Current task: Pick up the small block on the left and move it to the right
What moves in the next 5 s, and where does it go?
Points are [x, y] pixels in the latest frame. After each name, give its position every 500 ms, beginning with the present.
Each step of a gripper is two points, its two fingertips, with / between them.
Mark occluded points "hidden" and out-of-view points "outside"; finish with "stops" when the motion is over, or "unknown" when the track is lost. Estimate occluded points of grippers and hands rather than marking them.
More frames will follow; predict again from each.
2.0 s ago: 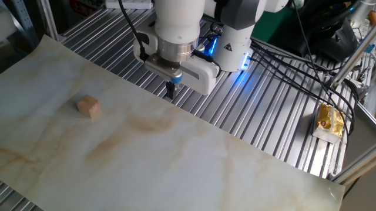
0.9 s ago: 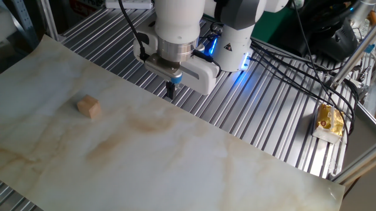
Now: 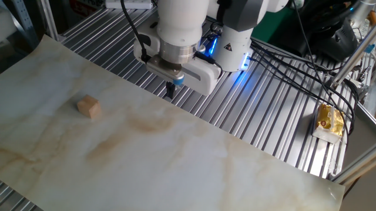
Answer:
gripper: [171, 96]/[171, 96] [170, 96]/[170, 96] [168, 96]/[168, 96] [166, 97]/[166, 97] [166, 97]/[166, 97] [166, 97]/[166, 97] [165, 97]/[165, 97] [161, 97]/[161, 97] [158, 96]/[158, 96] [158, 96]/[158, 96] [154, 95]/[154, 95]

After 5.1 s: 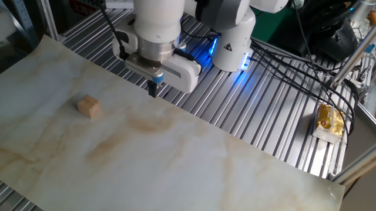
gripper: [154, 95]/[154, 95] [150, 94]/[150, 94] [148, 95]/[148, 95] [137, 94]/[137, 94] [127, 91]/[127, 91] stops

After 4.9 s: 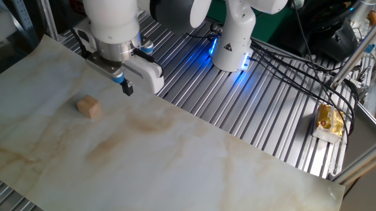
gripper: [128, 93]/[128, 93] [127, 93]/[127, 93] [128, 92]/[128, 92] [125, 92]/[125, 92] [116, 87]/[116, 87] [108, 87]/[108, 87] [99, 86]/[99, 86] [93, 85]/[93, 85] [88, 84]/[88, 84] stops

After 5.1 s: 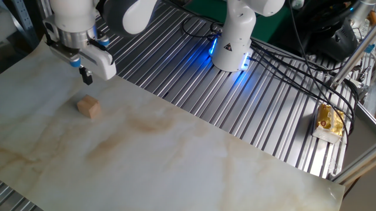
gripper: [89, 83]/[89, 83] [88, 83]/[88, 83] [89, 83]/[89, 83] [89, 84]/[89, 84] [87, 81]/[87, 81] [87, 84]/[87, 84] [88, 88]/[88, 88] [86, 94]/[86, 94] [84, 99]/[84, 99] [87, 101]/[87, 101] [86, 101]/[86, 101]

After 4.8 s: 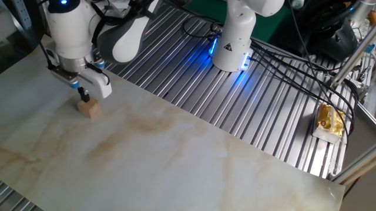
gripper: [87, 101]/[87, 101] [87, 101]/[87, 101] [87, 101]/[87, 101] [87, 101]/[87, 101] [87, 101]/[87, 101] [74, 95]/[93, 107] [75, 95]/[94, 107] [76, 97]/[95, 109] [76, 98]/[95, 110] [77, 99]/[96, 111] [78, 101]/[97, 113]

